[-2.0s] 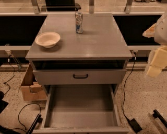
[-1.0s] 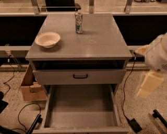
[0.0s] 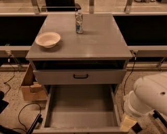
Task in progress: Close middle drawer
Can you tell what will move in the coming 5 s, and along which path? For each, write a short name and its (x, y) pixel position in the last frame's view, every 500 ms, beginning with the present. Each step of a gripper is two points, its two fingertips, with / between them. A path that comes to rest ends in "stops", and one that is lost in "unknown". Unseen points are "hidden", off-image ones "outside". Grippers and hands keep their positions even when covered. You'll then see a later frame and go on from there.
gray drawer with black handle: (81, 110) (81, 110) (81, 110) (81, 110) (81, 110) (81, 110) (81, 110) (81, 109) (81, 106) (81, 101) (81, 98)
robot gripper: (124, 98)/(123, 130) (123, 107)/(122, 131) (122, 115)/(120, 133) (121, 121)/(119, 133) outside outside outside outside outside (94, 129)/(94, 131) (95, 123)/(94, 125)

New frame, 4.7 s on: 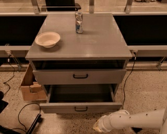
gray drawer with black handle: (81, 98) (81, 98) (81, 97) (81, 95) (81, 94) (81, 93) (81, 93) stops
robot gripper: (94, 126)/(94, 129) (95, 121)/(95, 124) (96, 116)/(96, 118) (97, 110)/(97, 113) (98, 104)/(98, 107) (98, 104)/(98, 107) (99, 103)/(97, 109) (99, 101)/(95, 112) (101, 99)/(94, 117) (100, 101)/(95, 113) (98, 108)/(96, 113)

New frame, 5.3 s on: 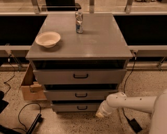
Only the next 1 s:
robot gripper: (97, 113)/(97, 115) (101, 121)/(101, 123) (106, 133)/(108, 133)

